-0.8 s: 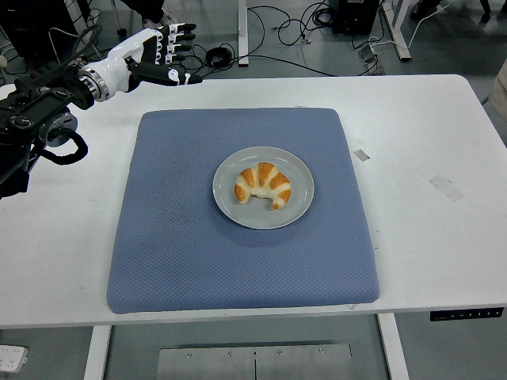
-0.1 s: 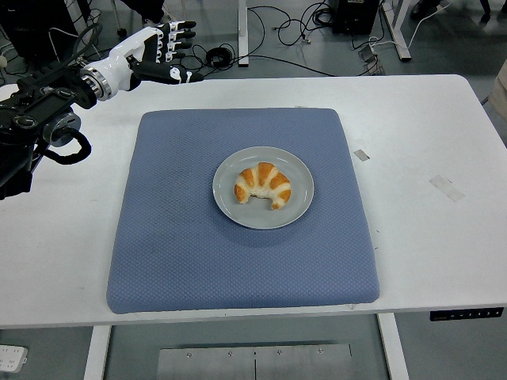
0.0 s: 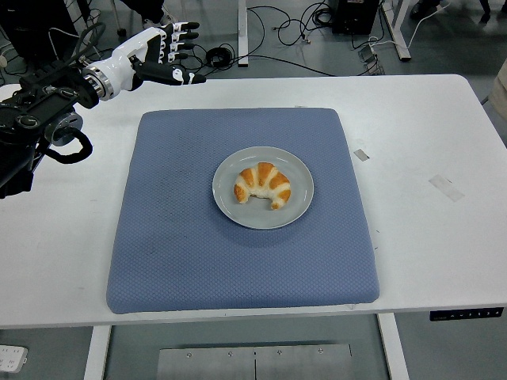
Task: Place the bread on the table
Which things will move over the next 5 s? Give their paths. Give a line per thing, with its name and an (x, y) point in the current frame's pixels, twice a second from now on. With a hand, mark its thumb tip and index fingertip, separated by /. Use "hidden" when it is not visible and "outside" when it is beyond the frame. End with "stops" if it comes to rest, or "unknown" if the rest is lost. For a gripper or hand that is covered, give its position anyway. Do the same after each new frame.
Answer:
croissant bread: (262, 184) (262, 184) (262, 184) (262, 184) (262, 184) (262, 184) (261, 187) (259, 191) (255, 186) (235, 158) (199, 130)
black and white five-fingered robot hand: (205, 79)/(199, 25) (247, 106)/(258, 47) (277, 144)/(305, 84) (269, 180)/(304, 128) (269, 190)/(303, 143) (268, 198)/(299, 157) (267, 201)/(294, 168) (266, 196)/(288, 174) (262, 186)/(279, 171) (242, 156)/(256, 142) (206, 126)/(217, 109)

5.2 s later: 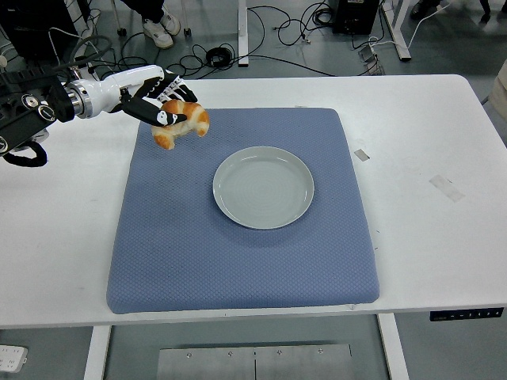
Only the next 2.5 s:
croissant bread: (181, 123) (168, 145) (161, 153) (165, 152) stops
black and white five-fingered robot hand: (186, 118)/(196, 101) (173, 141)/(183, 124) (167, 149)/(177, 129) (169, 150)/(179, 119) (170, 136)/(173, 89) (153, 75)/(138, 30)

